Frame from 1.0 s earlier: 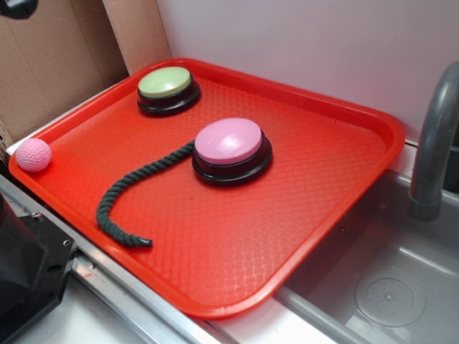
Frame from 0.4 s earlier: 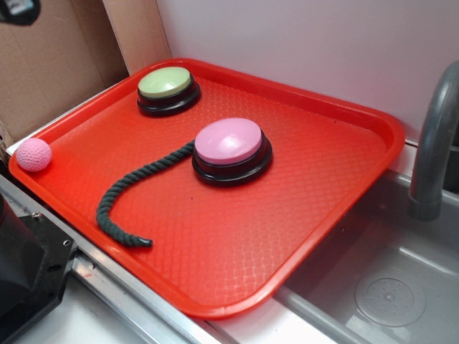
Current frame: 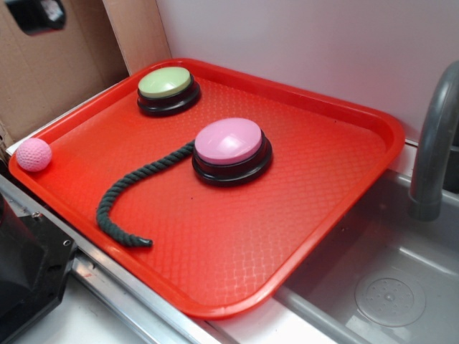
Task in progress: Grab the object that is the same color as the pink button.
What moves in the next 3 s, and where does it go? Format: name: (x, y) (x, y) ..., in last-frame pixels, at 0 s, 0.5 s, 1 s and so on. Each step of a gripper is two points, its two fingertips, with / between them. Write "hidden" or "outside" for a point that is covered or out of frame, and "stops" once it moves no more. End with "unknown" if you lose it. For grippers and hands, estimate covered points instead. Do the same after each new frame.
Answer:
pink golf ball: (34, 155) (34, 155) (34, 155) (34, 155) (34, 155) (39, 144) (67, 85)
robot's right gripper: outside/(49, 33) (9, 92)/(67, 75) (5, 130)/(61, 116) (10, 148)/(62, 135) (21, 156)/(55, 146) (25, 153)/(50, 147) (60, 82)/(83, 78)

